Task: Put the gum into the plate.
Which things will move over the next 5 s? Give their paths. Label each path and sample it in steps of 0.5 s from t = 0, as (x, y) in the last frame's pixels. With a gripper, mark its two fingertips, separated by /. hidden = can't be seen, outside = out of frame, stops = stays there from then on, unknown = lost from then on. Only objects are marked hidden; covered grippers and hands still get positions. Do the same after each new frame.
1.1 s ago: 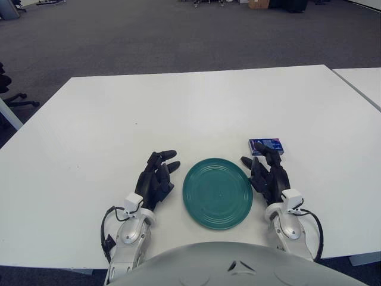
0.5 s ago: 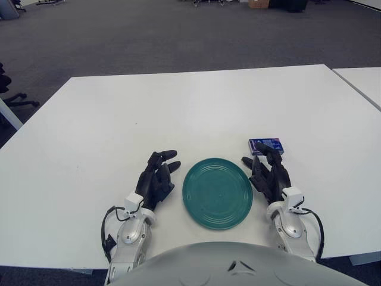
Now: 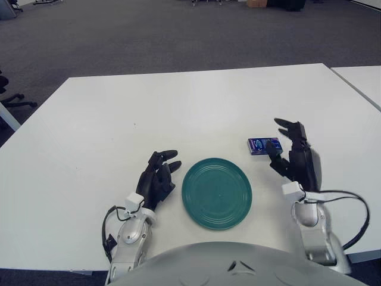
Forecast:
blue gum pack: (266, 147) (266, 147) (266, 147) (266, 147) (265, 142) (265, 146) (266, 144) (264, 140) (260, 135) (250, 136) (229, 143)
right gripper: (268, 141)/(274, 119) (266, 142)/(263, 112) (264, 152)/(255, 121) (261, 166)/(247, 136) (261, 163)/(247, 134) (260, 160)/(247, 135) (258, 153)/(250, 135) (253, 149)/(249, 130) (250, 145)/(246, 125) (241, 148)/(234, 125) (223, 159)/(209, 132)

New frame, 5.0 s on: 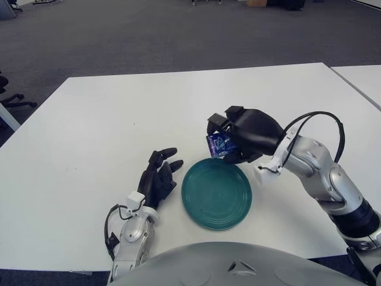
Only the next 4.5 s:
blue gum pack: (229, 143) (223, 157) (218, 169) (213, 182) (212, 190) stops
left gripper: (166, 161)/(177, 150) (166, 161)/(177, 149) (166, 161)/(175, 148) (165, 161)/(173, 148) (162, 161)/(166, 145) (159, 161)/(158, 142) (159, 160)/(158, 141) (160, 160)/(161, 141) (163, 161)/(166, 142) (163, 161)/(167, 143)
right gripper: (223, 159)/(209, 132) (221, 177)/(203, 149) (218, 189)/(199, 162) (216, 201)/(196, 176) (214, 207)/(187, 176) (211, 202)/(182, 162) (213, 179)/(196, 136) (239, 134)/(234, 111) (261, 135)/(255, 123) (268, 148)/(263, 138)

